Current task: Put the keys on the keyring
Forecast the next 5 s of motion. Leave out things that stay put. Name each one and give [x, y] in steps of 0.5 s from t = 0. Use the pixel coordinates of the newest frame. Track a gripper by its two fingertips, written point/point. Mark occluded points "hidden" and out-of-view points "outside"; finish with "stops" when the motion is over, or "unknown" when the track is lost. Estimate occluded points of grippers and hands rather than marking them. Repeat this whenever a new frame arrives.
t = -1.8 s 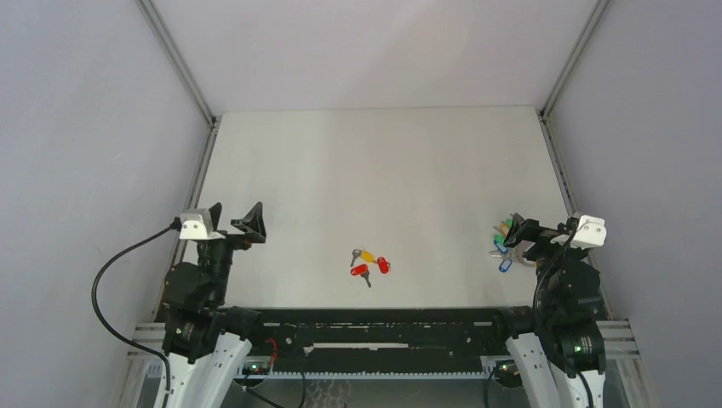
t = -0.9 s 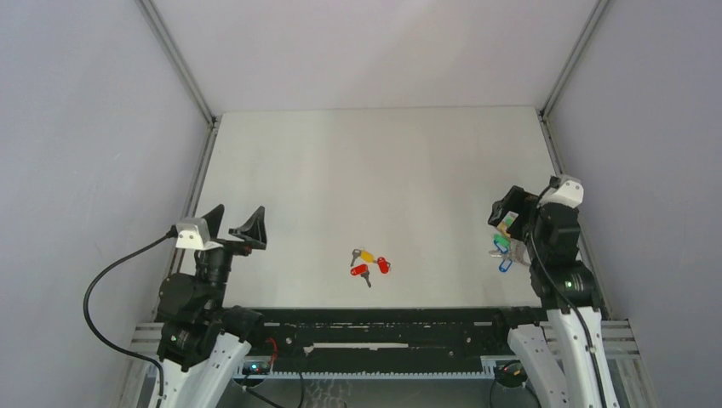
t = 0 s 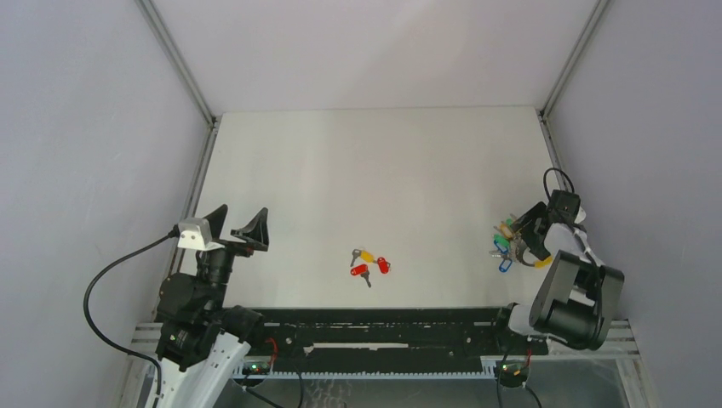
large metal keyring with tagged keys: [520, 245] [523, 238] [473, 218] [453, 212] [450, 212] [448, 212] [431, 211] [414, 203] [404, 202] stops
robot's left gripper: [229, 203]/[265, 206] [230, 203]/[266, 206] [231, 202]/[267, 206] [234, 202]/[270, 206] [238, 201]/[274, 205] [248, 200]/[282, 206] [278, 192]/[308, 198] [324, 196]/[347, 195] [351, 177]/[368, 177] [338, 185]/[356, 181] [329, 194]/[347, 189]
robot's right gripper: [516, 232]/[532, 250] [516, 220]/[529, 231] [455, 201]/[470, 201] [441, 205]/[460, 200] [464, 204]/[478, 203] [458, 203]/[468, 201] [437, 202]/[441, 200] [419, 186]/[422, 183] [410, 181]/[411, 180] [403, 184]/[410, 178] [414, 194]/[423, 190]

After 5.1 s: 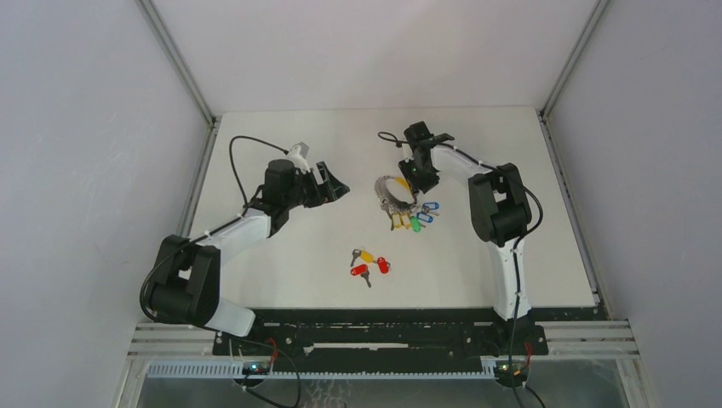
large metal keyring with tagged keys: [404, 202] [403, 202] [403, 202] [403, 202] [402, 201] [401, 201] [393, 201] [388, 201] stops
robot's left gripper: [329, 194]/[348, 189] [331, 195]/[349, 190] [332, 195]/[351, 190] [332, 196]/[351, 191] [337, 186]/[356, 181] [346, 182]/[364, 180] [355, 184]/[368, 184] [360, 185]/[369, 186] [355, 184]/[366, 187] [360, 185]/[369, 189] [359, 188]/[367, 192]
robot's right gripper: [415, 196]/[423, 192] [413, 198]/[419, 197] [414, 199]/[420, 199] [416, 199]/[417, 199] [419, 197]/[420, 197] [414, 190]/[415, 189] [404, 188]/[405, 188] [399, 187]/[399, 186] stops

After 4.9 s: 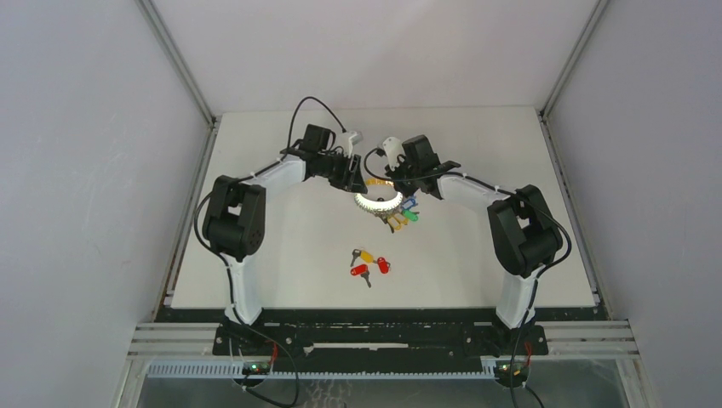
large metal keyring with tagged keys: [385, 203] [385, 203] [385, 204] [388, 203] [382, 196] [379, 193] stops
robot's left gripper: [359, 188]/[367, 192] [364, 189]/[367, 190] [367, 190]/[368, 190] [369, 190]/[369, 190] [367, 182]/[367, 182] stops
robot's right gripper: [396, 188]/[397, 187] [397, 188]/[397, 188] [396, 188]/[396, 187] [397, 186]/[398, 185] [398, 178]/[407, 170] [395, 205]/[402, 200] [383, 206]/[387, 202] [378, 206]/[381, 203] stops

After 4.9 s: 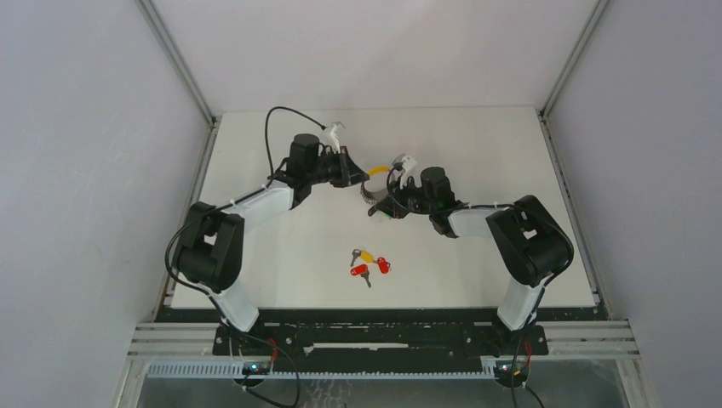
large metal keyring with tagged keys: [379, 189] [380, 189] [381, 189] [382, 188] [381, 187] [379, 189] [377, 195] [373, 203] [373, 207] [373, 211] [377, 219]
robot's left gripper: [369, 177]/[369, 177] [369, 178]/[369, 178] [370, 178]/[370, 178] [371, 176]/[371, 176] [369, 176]/[369, 176] [367, 178]/[367, 178] [362, 186]/[362, 186] [357, 198]/[359, 197] [345, 221]/[352, 216] [339, 206]/[358, 212] [352, 204]/[365, 221]
robot's right gripper: [375, 206]/[377, 204] [376, 205]/[379, 203] [377, 205]/[379, 203] [374, 204]/[376, 202] [374, 202]/[376, 201] [374, 202]/[375, 202] [377, 206]/[377, 206] [375, 216]/[375, 215] [377, 215]/[378, 215] [379, 216]/[379, 215] [384, 219]/[384, 218]

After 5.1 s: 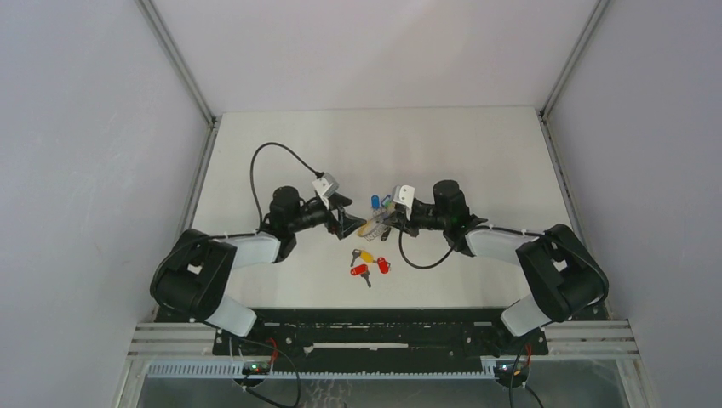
large metal keyring with tagged keys: [378, 220] [378, 221] [378, 222] [378, 222] [378, 224] [377, 225] [374, 226] [368, 229] [366, 228] [364, 221] [361, 223]
robot's left gripper: [354, 202]/[366, 220] [367, 208]/[371, 215] [376, 215]/[378, 220] [378, 220]/[380, 227] [380, 223]/[381, 228] [382, 227]/[382, 228] [378, 229]/[378, 229] [372, 234]/[372, 234] [372, 231]/[372, 231] [366, 219]/[366, 219] [359, 223]/[359, 223]

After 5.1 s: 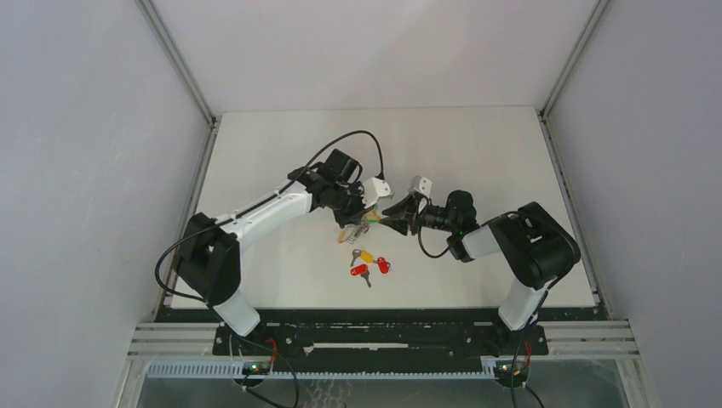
robot's right gripper: [379, 218]/[382, 211] [373, 221]/[374, 214] [371, 221]/[371, 217] [369, 222]/[369, 219] [368, 223]/[368, 221] [368, 224]/[368, 223] [369, 222]/[369, 222] [371, 221]/[371, 220] [372, 218]/[372, 217] [372, 215]/[372, 215] [372, 211]/[372, 211]

